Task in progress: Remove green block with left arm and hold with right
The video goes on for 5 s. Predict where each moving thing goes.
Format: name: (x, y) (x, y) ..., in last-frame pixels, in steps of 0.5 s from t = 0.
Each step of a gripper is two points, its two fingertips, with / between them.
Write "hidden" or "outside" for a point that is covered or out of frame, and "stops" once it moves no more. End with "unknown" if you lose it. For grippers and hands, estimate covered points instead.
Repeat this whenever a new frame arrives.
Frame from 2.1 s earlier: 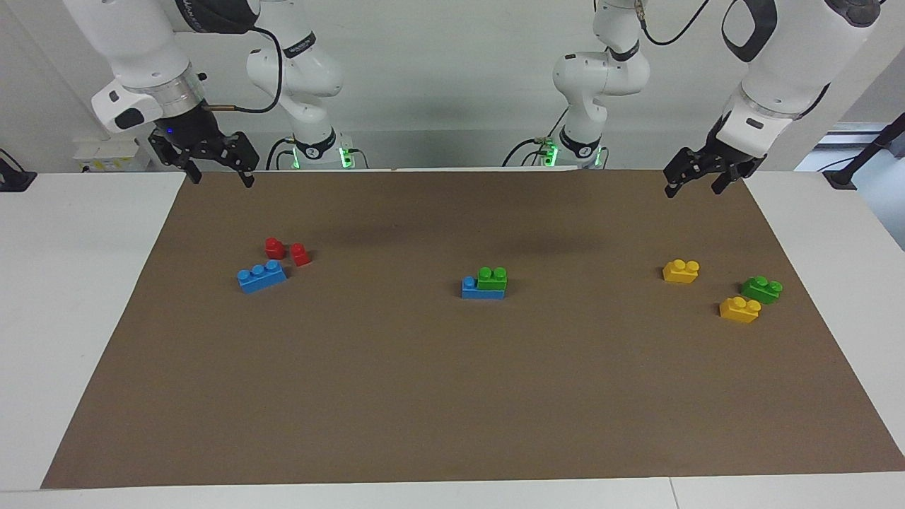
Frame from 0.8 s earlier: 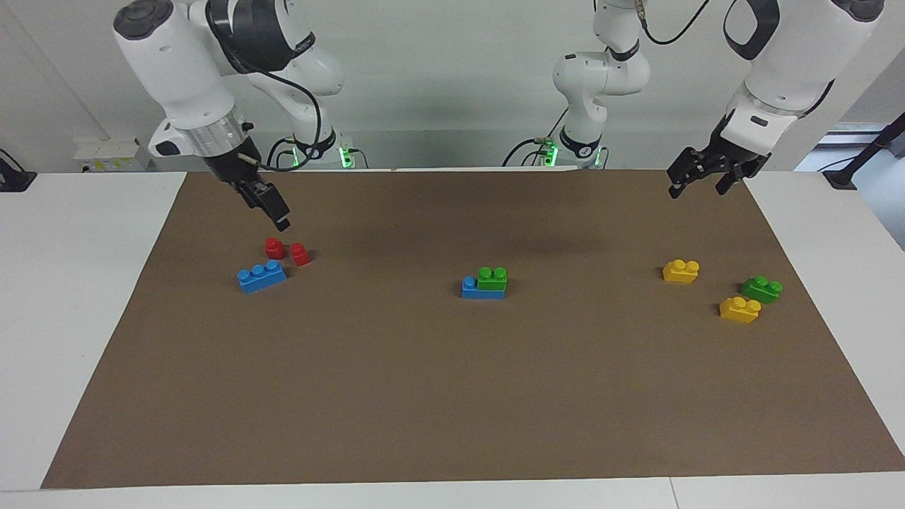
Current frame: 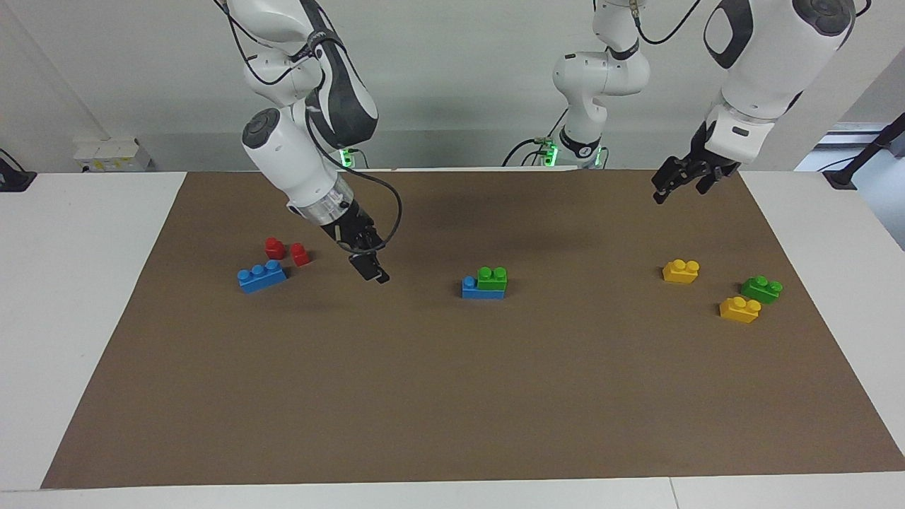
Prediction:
robot's left gripper: (662, 199)/(701, 190) (618, 203)/(650, 187) (563, 211)/(574, 182) (523, 223)/(523, 193) (509, 252)/(502, 221) (510, 270)/(500, 240) (509, 279)/(499, 249) (508, 286)/(497, 257) (506, 295)/(495, 267) (502, 298)/(492, 270) (496, 295)/(493, 283)
robot's right gripper: (381, 250)/(385, 280) (416, 256)/(423, 288) (449, 267)/(456, 298) (464, 277)/(470, 307) (470, 281)/(477, 309) (471, 288)/(475, 307) (469, 300)/(470, 311) stops

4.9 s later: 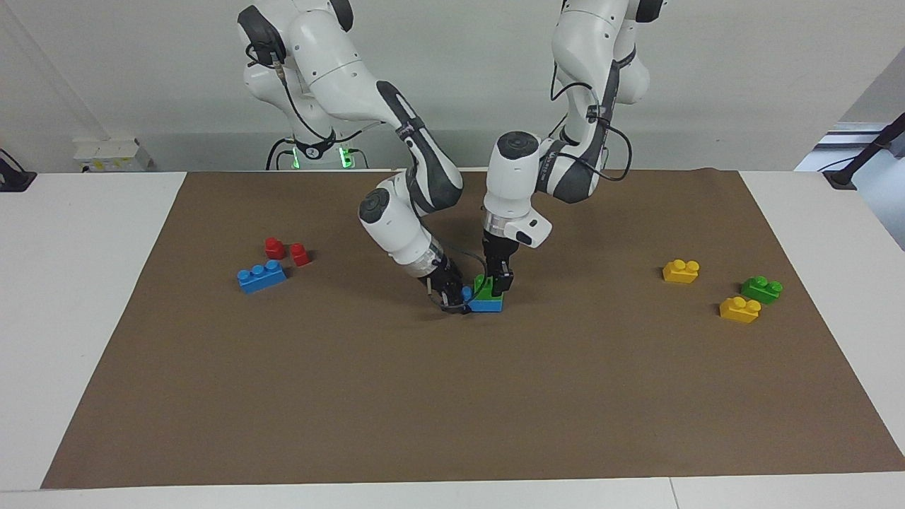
green block: (488, 287) (488, 287) (505, 264) (556, 263) (616, 270) (652, 296) (677, 325) (684, 337) stops
long blue block: (481, 301) (481, 301) (477, 304) (364, 300) (301, 298) (295, 304) stops
robot's left gripper: (497, 296)/(491, 278) (496, 294)/(493, 284) (513, 271)/(509, 260) (565, 268)/(562, 257) (626, 279)/(625, 267) (671, 305)/(670, 294) (688, 335)/(686, 323) (696, 345)/(694, 332) (698, 353)/(695, 329) (703, 352)/(706, 321) (692, 304)/(714, 282)
robot's right gripper: (468, 301)/(469, 313) (468, 301)/(468, 313) (464, 304)/(465, 315) (370, 300)/(370, 313) (276, 302)/(277, 314) (287, 311)/(288, 322) (289, 307)/(291, 329) (258, 292)/(268, 322) (226, 240)/(255, 259) (198, 192)/(248, 197) (192, 195)/(243, 197)

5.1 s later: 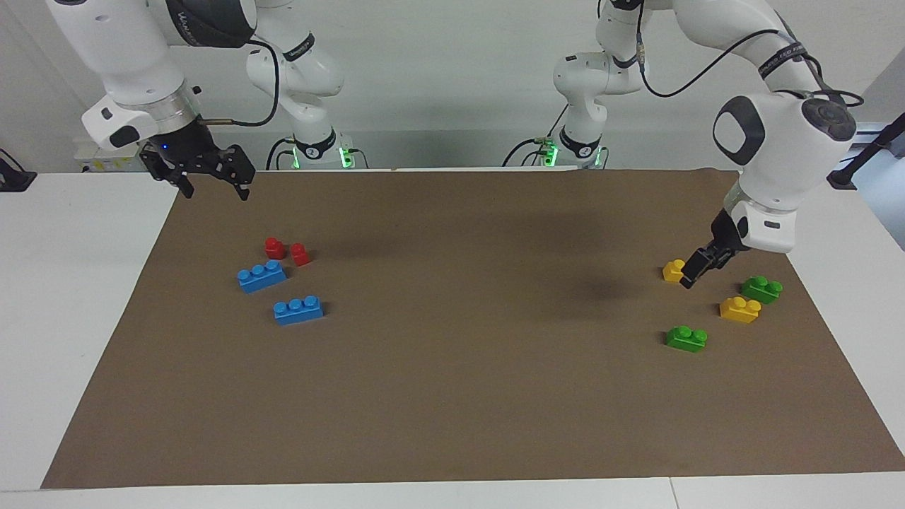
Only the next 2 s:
robot's left gripper: (689, 286)/(717, 267) (685, 216)/(726, 211) (672, 197)/(715, 196) (678, 195)/(722, 193) (679, 193)/(723, 191)

